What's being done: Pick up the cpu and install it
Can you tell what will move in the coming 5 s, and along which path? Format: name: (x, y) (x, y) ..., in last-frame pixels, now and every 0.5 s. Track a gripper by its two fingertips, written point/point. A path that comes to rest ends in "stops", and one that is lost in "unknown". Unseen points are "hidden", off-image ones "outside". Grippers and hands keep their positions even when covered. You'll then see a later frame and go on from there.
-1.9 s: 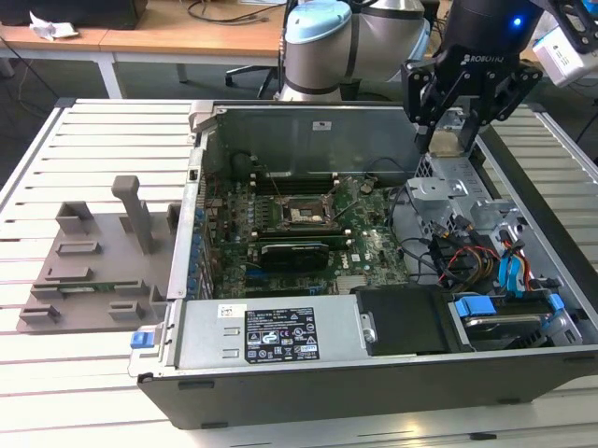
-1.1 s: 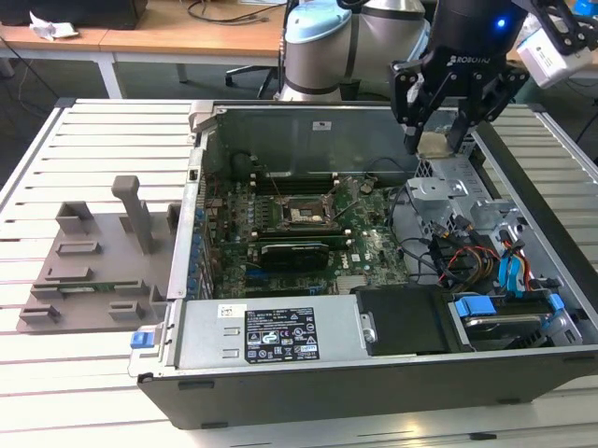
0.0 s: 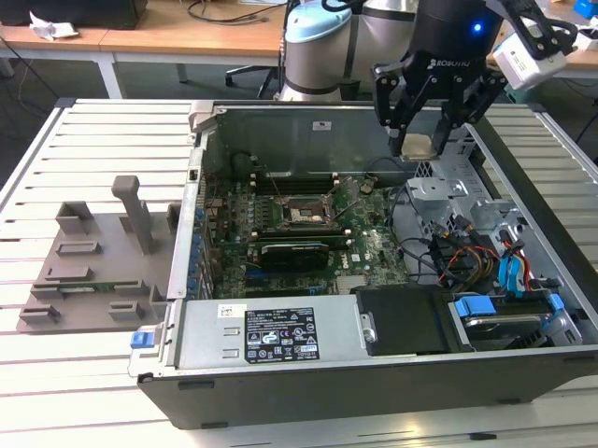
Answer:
square silver CPU chip: (418, 147) (409, 149) (401, 151) (396, 153) (391, 154) (387, 156) (383, 156) (380, 157) (376, 158) (372, 159) (363, 163)
gripper: (431, 152)/(395, 154) (424, 153)/(389, 155) (418, 154)/(383, 156) (409, 157)/(374, 159) (404, 159)/(369, 161) (401, 160)/(366, 162) (398, 161)/(362, 163) (394, 162)/(359, 164) (390, 164)/(355, 165) (388, 165)/(353, 166) (382, 168)/(348, 169)

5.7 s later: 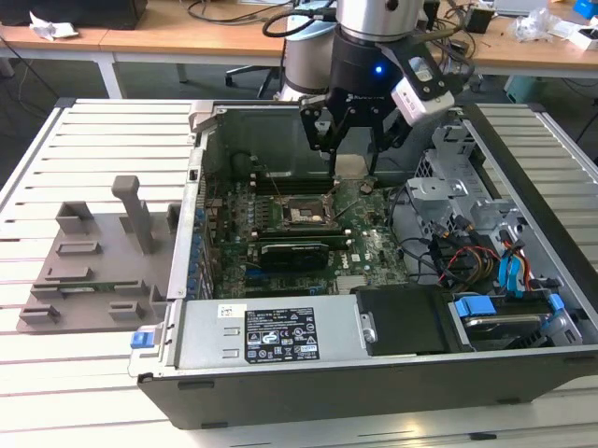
square silver CPU chip: (351, 167) (338, 167) (327, 171) (315, 177) (310, 180) (308, 183) stops
gripper: (365, 173)/(332, 174) (353, 172)/(321, 174) (341, 174)/(310, 176) (328, 182)/(299, 183) (323, 185)/(295, 186) (320, 187)/(292, 188) stops

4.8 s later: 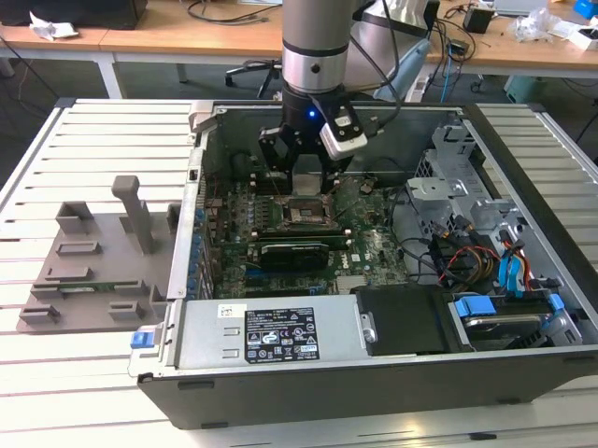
gripper: (320, 191)/(292, 190) (319, 192)/(291, 190) (319, 194)/(291, 190) (318, 196)/(291, 190) (317, 197)/(291, 190) (317, 197)/(291, 189) (316, 198)/(291, 189) stops

